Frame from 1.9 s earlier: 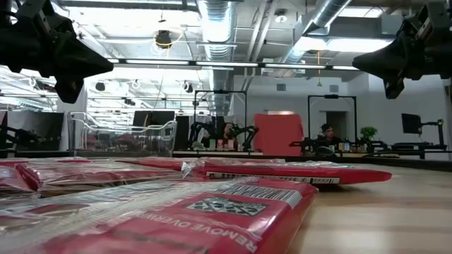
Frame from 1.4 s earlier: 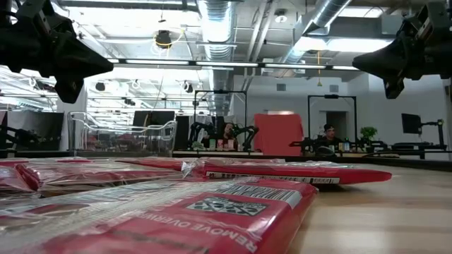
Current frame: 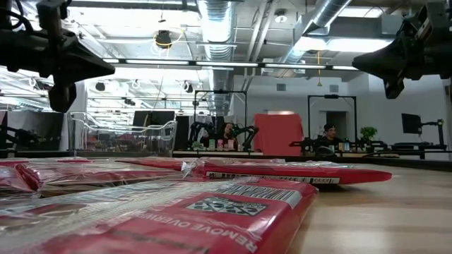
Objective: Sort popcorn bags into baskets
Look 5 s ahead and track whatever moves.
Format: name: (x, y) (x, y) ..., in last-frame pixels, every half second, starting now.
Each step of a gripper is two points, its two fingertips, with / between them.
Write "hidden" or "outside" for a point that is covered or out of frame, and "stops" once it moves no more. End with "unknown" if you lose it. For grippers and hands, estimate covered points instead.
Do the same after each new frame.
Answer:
red popcorn bag: (173, 164) (173, 164) (173, 164) (173, 164) (174, 164) (175, 164) (177, 164) (200, 164) (202, 159) (216, 138) (192, 85)
red popcorn bag: (311, 166) (311, 166) (311, 166) (311, 166) (311, 166) (311, 166) (311, 166) (338, 167) stops
robot's left gripper: (113, 68)/(113, 68) (115, 68)/(115, 68) outside (146, 4)/outside (127, 95)/(146, 75) (124, 154)/(148, 144) (149, 170)/(174, 156) (167, 170)/(191, 150) (175, 164)/(196, 145) (190, 149)/(191, 148) (191, 56)/(192, 56)
robot's right gripper: (355, 63)/(353, 67) (355, 48)/(353, 53) (361, 15)/(357, 30) (332, 9)/(333, 23) (291, 83)/(295, 91) (263, 105)/(268, 111) (257, 121)/(261, 126) (251, 167)/(254, 168) (239, 164)/(240, 164) (241, 123)/(243, 126) (278, 33)/(280, 38)

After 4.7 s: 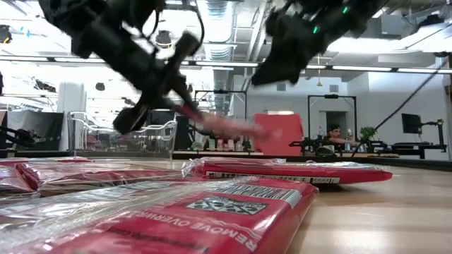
red popcorn bag: (225, 126) (169, 57) (121, 95) (124, 129) (119, 134) (118, 142) (118, 150) (117, 155) stops
red popcorn bag: (242, 162) (242, 162) (242, 162) (242, 162) (242, 162) (242, 162) (242, 162) (242, 162) (242, 162) (236, 161) (222, 158)
robot's left gripper: (206, 112)/(207, 112) (153, 55)/(153, 55) (108, 89)/(108, 88) (108, 118)/(109, 118) (106, 120)/(118, 115) (106, 102)/(127, 92) (104, 99)/(125, 87) (146, 74)/(161, 55) (180, 127)/(201, 110) (186, 167)/(209, 152) (193, 163)/(215, 147)
robot's right gripper: (253, 76)/(254, 81) (285, 31)/(288, 35) (276, 52)/(279, 55) (275, 55)/(278, 59) (274, 55)/(278, 59) (275, 58)/(280, 63) (277, 60)/(282, 65) (275, 91)/(280, 93) (282, 144)/(286, 143) (276, 167)/(279, 165) (274, 174)/(274, 172)

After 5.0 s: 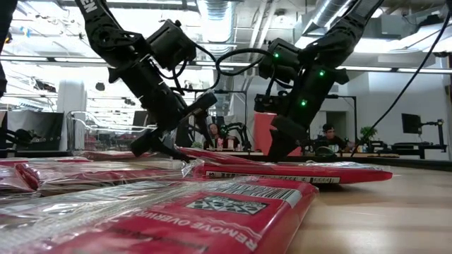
red popcorn bag: (222, 158) (223, 156) (232, 139) (168, 93) (135, 88) (122, 112) (124, 126) (124, 138) (122, 151) stops
red popcorn bag: (338, 167) (338, 167) (338, 167) (338, 167) (338, 167) (338, 167) (338, 167) (338, 167) (338, 167) (319, 166) (284, 165)
robot's left gripper: (193, 163)/(215, 147) (203, 159)/(213, 152) (214, 131)/(214, 131) (158, 65)/(158, 65) (108, 83)/(108, 83) (108, 105)/(110, 104) (115, 106)/(130, 101) (104, 90)/(122, 83) (173, 83)/(187, 67) (188, 129)/(207, 112) (198, 161)/(218, 143)
robot's right gripper: (274, 174)/(274, 172) (270, 170)/(271, 168) (287, 127)/(288, 127) (299, 78)/(301, 79) (296, 92)/(298, 92) (294, 94)/(297, 94) (293, 94)/(296, 94) (293, 94)/(296, 95) (334, 137)/(336, 138) (359, 161)/(359, 162) (332, 172)/(333, 172)

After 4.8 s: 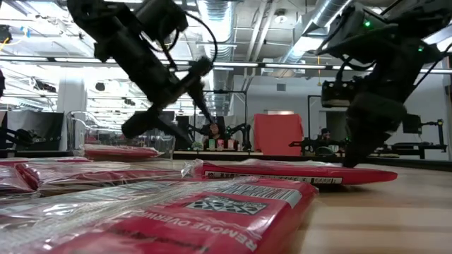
red popcorn bag: (291, 165) (274, 165) (255, 165) (250, 165) (248, 165) (241, 165) (232, 163) (234, 149) (218, 125) (167, 96) (135, 90)
robot's left gripper: (196, 146)/(215, 128) (206, 170)/(228, 150) (209, 168)/(231, 146) (208, 169)/(230, 147) (207, 170)/(230, 147) (206, 171)/(229, 149) (207, 170)/(226, 152) (216, 161)/(217, 160) (221, 97)/(221, 97) (157, 62)/(157, 62) (117, 79)/(117, 79)
robot's right gripper: (345, 173)/(345, 173) (326, 170)/(327, 170) (303, 168)/(305, 169) (278, 142)/(280, 144) (287, 151)/(287, 152) (263, 170)/(263, 170) (253, 165)/(254, 165) (250, 148)/(250, 148) (285, 70)/(285, 71) (290, 76)/(290, 76) (288, 86)/(289, 87)

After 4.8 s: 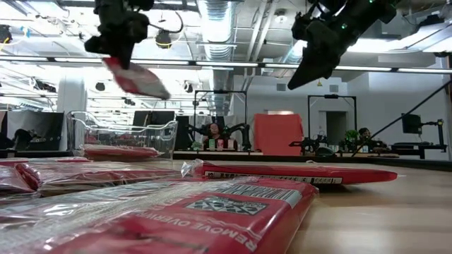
red popcorn bag: (136, 79) (134, 106) (131, 132) (130, 148) stops
red popcorn bag: (294, 174) (294, 174) (294, 174) (293, 174) (292, 175) (291, 177) (255, 172) (244, 170) (241, 168) (244, 164) (247, 148)
robot's left gripper: (126, 72)/(126, 72) (109, 94)/(109, 94) (115, 116)/(116, 115) (120, 102)/(128, 100) (156, 76)/(163, 65) (162, 73)/(169, 58) (159, 83)/(169, 71) (155, 150)/(176, 130) (186, 181)/(210, 158) (207, 174)/(217, 164) (213, 146)/(214, 146)
robot's right gripper: (288, 87)/(289, 87) (288, 86)/(288, 86) (288, 86)/(289, 87) (291, 84)/(291, 86) (309, 96)/(306, 98) (304, 145)/(301, 146) (259, 174)/(259, 175) (255, 171)/(256, 171) (245, 162)/(245, 163) (245, 162)/(245, 162) (268, 98)/(268, 98)

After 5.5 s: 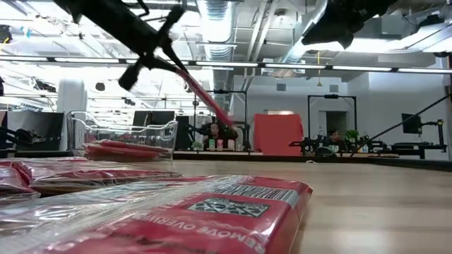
red popcorn bag: (206, 100) (145, 80) (134, 111) (130, 125) (128, 133) (126, 140) stops
red popcorn bag: (166, 217) (166, 217) (166, 217) (166, 217) (166, 217) (166, 217) (157, 216) (178, 197) (231, 172) (237, 171) (237, 171)
robot's left gripper: (188, 73)/(188, 73) (133, 59)/(133, 59) (112, 96)/(112, 96) (98, 111)/(110, 103) (109, 86)/(126, 71) (138, 61)/(150, 33) (139, 87)/(153, 55) (139, 86)/(154, 52) (161, 94)/(177, 70) (171, 108)/(185, 88) (187, 157)/(204, 140)
robot's right gripper: (302, 43)/(302, 44) (299, 65)/(299, 66) (297, 74)/(297, 74) (297, 74)/(298, 75) (296, 65)/(296, 68) (285, 62)/(284, 65) (257, 134)/(255, 137) (251, 179)/(251, 178) (241, 120)/(241, 121) (229, 97)/(229, 98) (279, 175)/(278, 174)

